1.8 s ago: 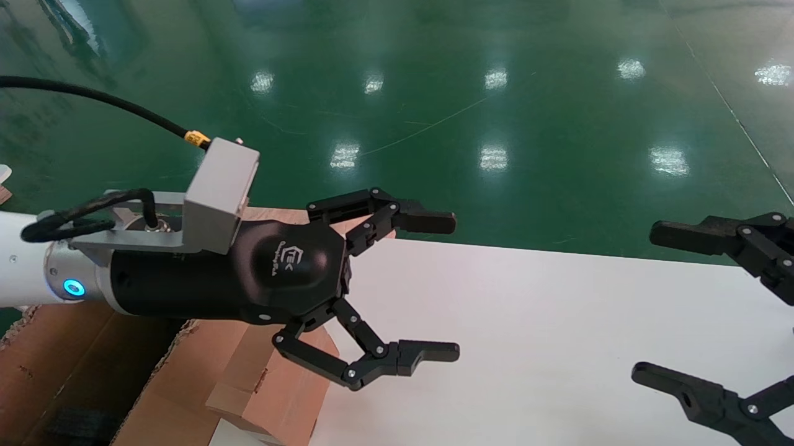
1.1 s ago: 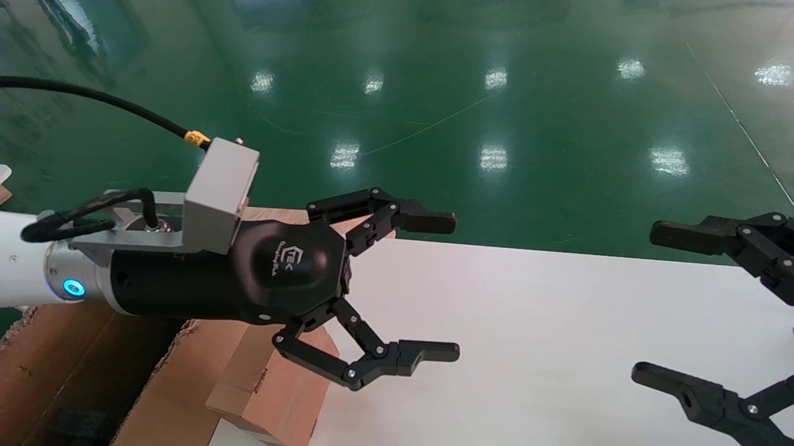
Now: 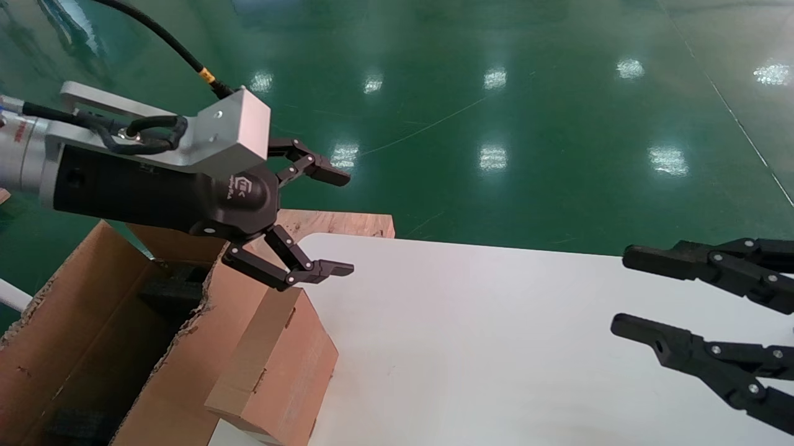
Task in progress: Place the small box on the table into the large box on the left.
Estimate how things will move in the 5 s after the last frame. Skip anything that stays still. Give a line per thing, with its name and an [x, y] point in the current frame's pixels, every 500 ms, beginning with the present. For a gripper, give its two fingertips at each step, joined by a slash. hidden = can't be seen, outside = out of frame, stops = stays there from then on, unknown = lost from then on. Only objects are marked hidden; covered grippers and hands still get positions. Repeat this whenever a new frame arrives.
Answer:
robot's left gripper: [361, 260]/[362, 184] [357, 248]/[354, 181] [327, 250]/[320, 190] [327, 260]/[318, 205] [313, 271]/[297, 221] [306, 292]/[285, 246] [305, 318]/[273, 280] [315, 334]/[280, 300] [315, 348]/[278, 317] [310, 360]/[274, 327] [310, 360]/[275, 327]
robot's right gripper: [785, 379]/outside [776, 344]/[780, 315] [776, 332]/[778, 325] [777, 332]/[778, 325] [777, 332]/[778, 324] [777, 339]/[780, 318] [783, 371]/outside outside outside stops

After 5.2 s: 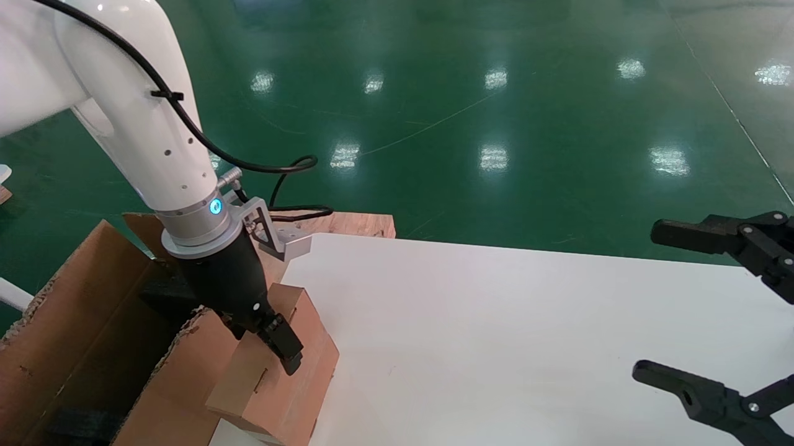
small brown cardboard box: [274, 367] [274, 367] [282, 352] [228, 345] [175, 338] [122, 331] [152, 300] [156, 296] [153, 299] [146, 303] [121, 312]
robot's left gripper: [310, 360]/[275, 327] [306, 359]/[278, 333] [316, 310]/[302, 296] [266, 132]/[255, 123] [128, 157]/[112, 148] [169, 300]/[156, 294] [197, 292]/[186, 286] [202, 288]/[194, 284] [208, 284]/[201, 280] [190, 294]/[182, 291] [166, 304]/[159, 301]

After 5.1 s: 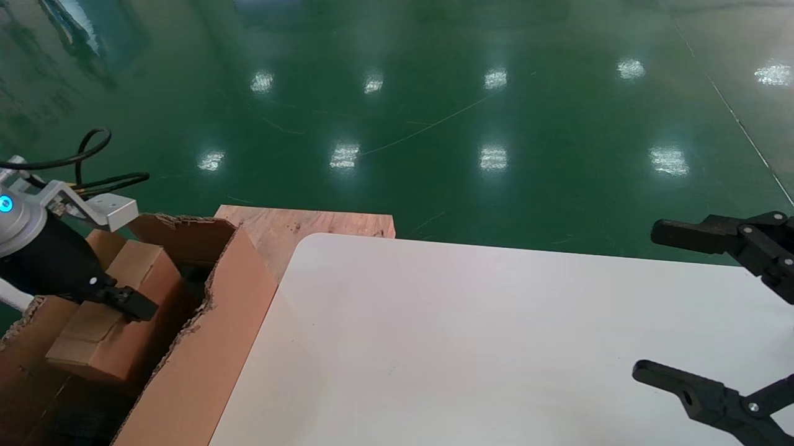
small brown cardboard box: [115, 313] [87, 337] [79, 337] [72, 338] [65, 340] [60, 349] [59, 354] [62, 357] [93, 358] [148, 359] [148, 359]
robot's left gripper: [158, 308]/[151, 305] [126, 327]/[118, 324] [103, 331]/[95, 328] [90, 330]/[83, 327] [77, 326]/[69, 323] [69, 337]/[62, 334] [59, 344]/[52, 341] [59, 345]/[47, 340] [67, 348]/[39, 335] [145, 291]/[112, 267] [295, 206]/[271, 167]

